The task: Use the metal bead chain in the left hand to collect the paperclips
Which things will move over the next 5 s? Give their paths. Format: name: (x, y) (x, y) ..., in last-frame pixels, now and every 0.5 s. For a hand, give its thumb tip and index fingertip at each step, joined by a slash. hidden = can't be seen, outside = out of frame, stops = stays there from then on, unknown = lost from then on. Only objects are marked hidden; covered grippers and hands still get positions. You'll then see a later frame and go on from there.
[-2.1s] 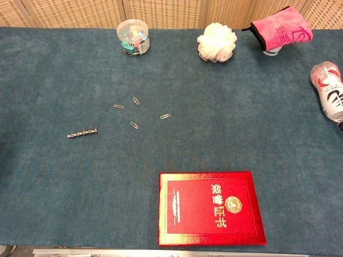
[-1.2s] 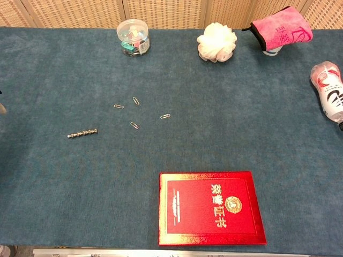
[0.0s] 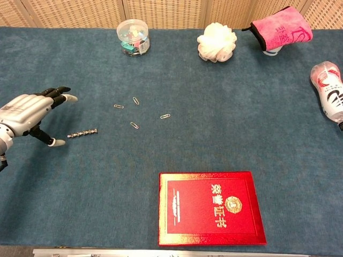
metal bead chain: (83, 133) (83, 133) (83, 131) (84, 128) (84, 127) (84, 127) (84, 126) (85, 127) (85, 126) (87, 125) (91, 123)
left robot hand: (65, 142)/(77, 100) (72, 140)/(84, 100) (75, 137)/(86, 97) (75, 132)/(83, 98) (74, 134)/(78, 114) (76, 131)/(75, 121) (76, 128)/(75, 123) (77, 129)/(75, 124) (78, 130)/(76, 124) (80, 129)/(76, 124) (83, 127)/(79, 122)

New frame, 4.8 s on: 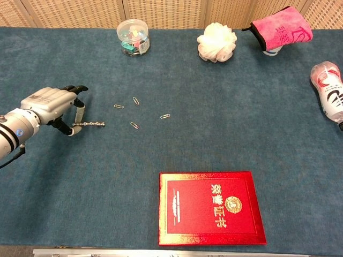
metal bead chain: (89, 124) (94, 122) (99, 121) (107, 121) (115, 121) (120, 120) (114, 110) (109, 104) (113, 103) (118, 100) (126, 97)
silver paperclip: (134, 125) (134, 125) (134, 125) (134, 125) (134, 125) (133, 124) (128, 114) (123, 109) (122, 109) (125, 107) (133, 104)
silver paperclip: (118, 107) (118, 107) (118, 107) (118, 107) (118, 107) (118, 107) (118, 107) (119, 108) (120, 109) (123, 107) (131, 104)
left robot hand: (81, 128)/(77, 123) (86, 125)/(82, 120) (91, 123)/(88, 117) (100, 123)/(97, 117) (109, 122)/(105, 116) (114, 121)/(110, 116) (109, 110)/(105, 105) (105, 104)/(102, 99) (111, 101)/(108, 96) (118, 99)/(114, 94) (127, 96)/(122, 91)

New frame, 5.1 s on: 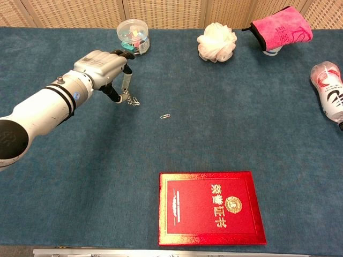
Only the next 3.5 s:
metal bead chain: (128, 97) (132, 98) (128, 96) (108, 92) (84, 107) (75, 123) (67, 140) (67, 140)
silver paperclip: (135, 104) (139, 104) (136, 102) (117, 99) (94, 114) (83, 132) (61, 154) (62, 154)
silver paperclip: (132, 104) (137, 104) (133, 103) (114, 100) (91, 115) (81, 133) (62, 157) (62, 155)
silver paperclip: (136, 101) (135, 103) (131, 102) (111, 98) (88, 114) (78, 132) (63, 155) (63, 155)
left robot hand: (129, 95)/(124, 90) (133, 96)/(129, 91) (128, 95)/(124, 89) (107, 92)/(103, 85) (82, 107)/(78, 101) (72, 119)/(70, 112) (47, 121)/(54, 108) (24, 123)/(31, 107)

